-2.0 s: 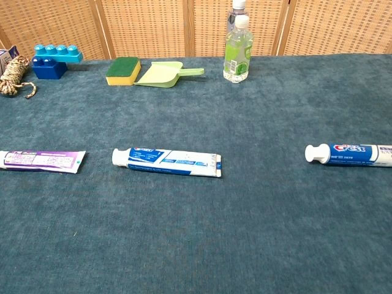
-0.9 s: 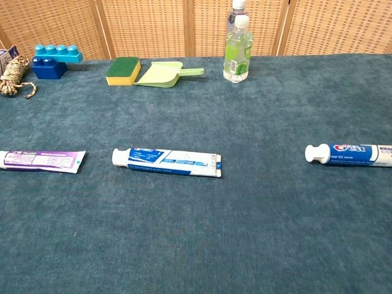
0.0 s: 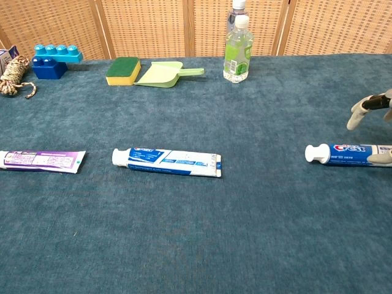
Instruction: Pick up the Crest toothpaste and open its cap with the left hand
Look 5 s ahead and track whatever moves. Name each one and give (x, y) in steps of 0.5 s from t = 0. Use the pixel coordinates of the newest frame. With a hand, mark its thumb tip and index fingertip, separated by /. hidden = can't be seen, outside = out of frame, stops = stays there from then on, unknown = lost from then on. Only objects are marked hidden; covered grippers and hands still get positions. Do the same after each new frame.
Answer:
blue and white Crest toothpaste tube: (364, 156) (364, 156) (361, 156) (354, 157) (350, 147) (348, 132) (343, 131) (329, 128) (309, 127) (286, 128) (267, 131)
left robot hand: outside outside outside outside outside outside outside (25, 83)/(59, 46) (70, 95)/(102, 64) (116, 104)/(148, 77) (154, 110)/(183, 85)
right robot hand: (368, 159)/(349, 128) (380, 165)/(364, 140) (375, 164)/(364, 143) (364, 162)/(359, 148) (358, 151)/(360, 140) (360, 140)/(362, 125) (360, 141)/(358, 123) (347, 139)/(345, 119) (326, 137)/(325, 115) (305, 138)/(306, 116) (286, 141)/(287, 118)

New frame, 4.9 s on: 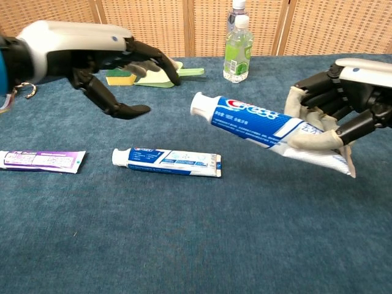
blue and white Crest toothpaste tube: (270, 130) (254, 132) (250, 132) (253, 131) (257, 131) (259, 131) (261, 130) (261, 129) (265, 133) (261, 134) (274, 126)
left robot hand: (149, 109)/(178, 83) (173, 113)/(200, 89) (180, 116)/(202, 98) (180, 115)/(198, 99) (179, 113)/(196, 100) (182, 113)/(196, 99) (185, 112)/(196, 98) (182, 112)/(192, 98) (175, 111)/(181, 100) (181, 117)/(187, 107) (153, 81)/(179, 56)
right robot hand: (289, 141)/(290, 118) (273, 143)/(275, 119) (269, 142)/(270, 118) (271, 141)/(274, 118) (275, 141)/(277, 118) (277, 141)/(279, 117) (279, 140)/(282, 117) (279, 139)/(283, 117) (282, 139)/(287, 119) (277, 142)/(284, 123) (287, 132)/(296, 115)

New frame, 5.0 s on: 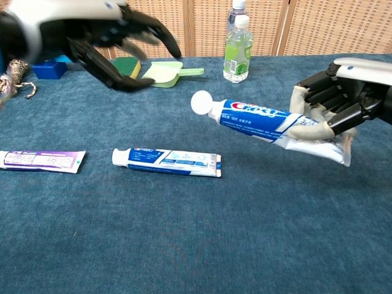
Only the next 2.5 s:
blue and white Crest toothpaste tube: (274, 126) (312, 114) (338, 117) (343, 143) (342, 151) (342, 151)
right robot hand: (287, 132)/(296, 115) (323, 119)/(332, 104) (348, 119)/(353, 106) (359, 114)/(354, 89) (385, 104)/(376, 58) outside

